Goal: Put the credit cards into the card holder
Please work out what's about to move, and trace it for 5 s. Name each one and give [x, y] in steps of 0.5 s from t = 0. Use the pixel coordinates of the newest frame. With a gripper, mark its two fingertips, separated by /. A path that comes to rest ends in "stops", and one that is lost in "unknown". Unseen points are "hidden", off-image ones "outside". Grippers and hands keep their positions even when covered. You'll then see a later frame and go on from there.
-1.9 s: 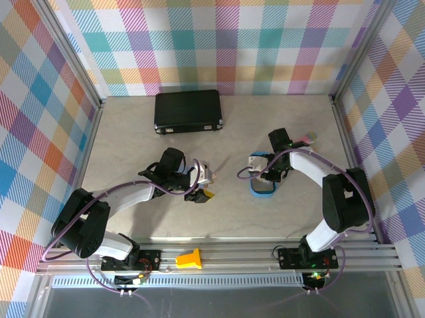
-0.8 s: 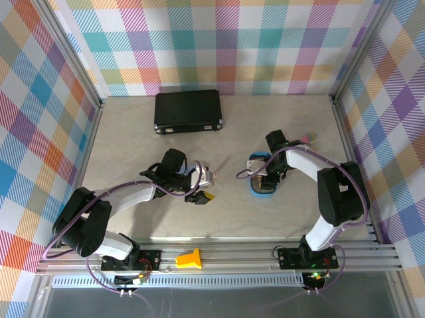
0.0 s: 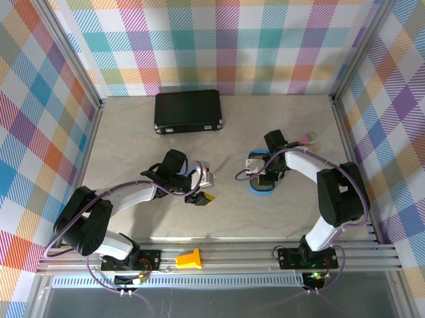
white credit card: hidden hidden hidden hidden hidden hidden hidden hidden [262, 172] [262, 169] [263, 160]
robot's left gripper: [214, 186]/[214, 199] [214, 187]/[214, 199] [214, 187]/[214, 199] [214, 188]/[214, 201] [214, 189]/[214, 201] [214, 190]/[214, 202] [215, 189]/[214, 201] [215, 190]/[215, 202] [216, 190]/[215, 203] [216, 188]/[216, 201] [219, 178]/[221, 191]
robot's right gripper: [262, 181]/[260, 172] [262, 175]/[262, 167] [263, 170]/[263, 169] [266, 178]/[265, 162] [264, 181]/[263, 167] [263, 173]/[263, 172] [264, 174]/[264, 174] [264, 175]/[264, 175] [265, 173]/[265, 173] [267, 168]/[267, 168] [268, 160]/[268, 160]

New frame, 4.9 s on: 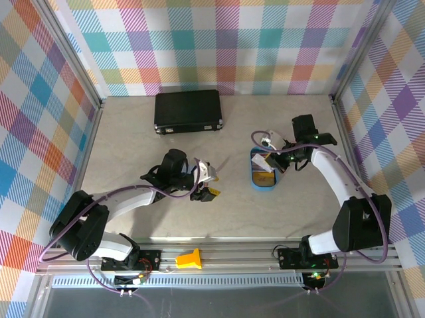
white credit card: [262, 163] [265, 150] [248, 141] [235, 137] [227, 140] [221, 144] [225, 152] [232, 154] [234, 154] [232, 151] [231, 149]
robot's left gripper: [218, 180]/[220, 193] [218, 167]/[222, 179] [212, 147]/[220, 144] [219, 139]/[221, 131] [223, 138]/[224, 135] [217, 142]/[217, 142] [217, 150]/[217, 150] [229, 151]/[229, 151] [229, 150]/[229, 150] [228, 145]/[228, 145] [227, 145]/[227, 145]
robot's right gripper: [267, 161]/[267, 161] [270, 148]/[270, 148] [259, 136]/[259, 136] [241, 135]/[241, 135] [235, 136]/[235, 136] [260, 128]/[261, 135] [248, 146]/[249, 152] [244, 146]/[246, 152] [244, 143]/[245, 148] [240, 148]/[241, 153] [238, 145]/[238, 147]

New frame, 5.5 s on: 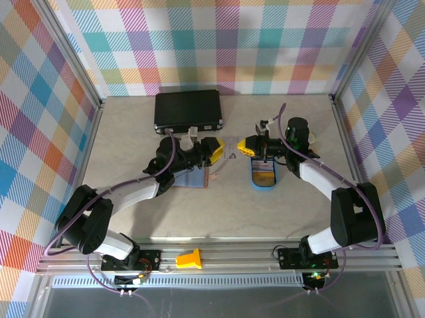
white credit card: [230, 148] [217, 162] [200, 172] [194, 171] [193, 172] [192, 174] [192, 175] [192, 174] [191, 175] [190, 178] [189, 179]
robot's left gripper: [222, 149]/[223, 143] [168, 157]/[175, 148] [173, 172]/[180, 167] [175, 172]/[178, 169] [173, 172]/[173, 172] [172, 175]/[173, 175] [173, 174]/[173, 174] [171, 179]/[172, 179] stops
robot's right gripper: [238, 146]/[238, 146] [221, 162]/[221, 162] [204, 171]/[204, 171] [199, 169]/[199, 169] [197, 169]/[197, 169] [197, 171]/[197, 171] [196, 174]/[196, 174] [197, 172]/[197, 172] [196, 173]/[196, 173] [194, 175]/[194, 175] [194, 177]/[194, 177]

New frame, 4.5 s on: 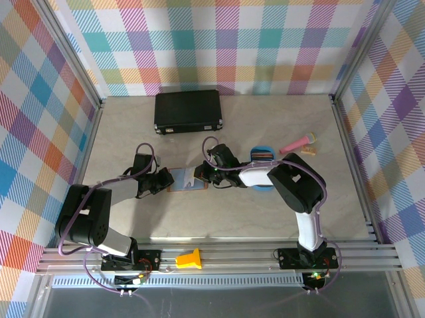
white credit card: [190, 178] [189, 179] [188, 179] [188, 180] [185, 180] [183, 180] stops
robot's left gripper: [171, 180]/[172, 180] [172, 180]/[172, 180] [172, 180]/[172, 180] [172, 180]/[173, 180] [173, 180]/[173, 180] [172, 180]/[173, 180] [167, 180]/[171, 178] [160, 185]/[169, 180] [160, 186]/[168, 180] [162, 185]/[168, 180] [166, 181]/[167, 181]
robot's right gripper: [194, 175]/[194, 175] [194, 178]/[194, 178] [192, 178]/[192, 178] [193, 179]/[193, 179] [191, 178]/[191, 178] [187, 179]/[190, 180] [192, 171]/[198, 172] [184, 177]/[193, 177] [181, 178]/[190, 177] stops

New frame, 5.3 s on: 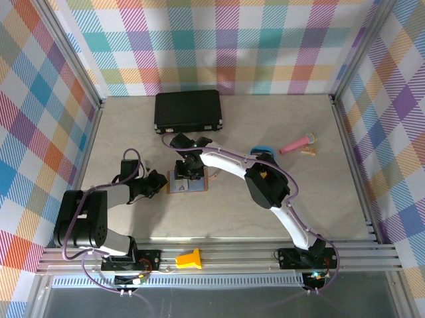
robot's right gripper: [181, 179]/[190, 178] [180, 181]/[189, 180] [178, 179]/[186, 178] [176, 180]/[184, 179] [184, 179]/[193, 179] [193, 172]/[204, 171] [191, 176]/[202, 175] [191, 177]/[201, 176] [187, 177]/[198, 177] [178, 178]/[188, 179] [172, 178]/[182, 179]

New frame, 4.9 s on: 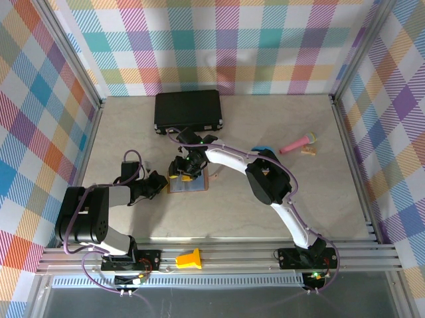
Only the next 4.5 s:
robot's left gripper: [167, 182]/[167, 182] [165, 184]/[167, 182] [164, 181]/[164, 181] [169, 191]/[169, 191] [176, 189]/[176, 189] [175, 190]/[176, 190] [175, 188]/[175, 188] [172, 183]/[172, 183] [161, 166]/[161, 166] [193, 145]/[194, 145]
robot's right gripper: [172, 178]/[182, 179] [169, 177]/[179, 179] [168, 177]/[178, 179] [169, 179]/[179, 180] [169, 179]/[179, 180] [170, 178]/[179, 180] [178, 173]/[188, 174] [176, 172]/[186, 174] [201, 150]/[210, 150] [261, 139]/[273, 134]

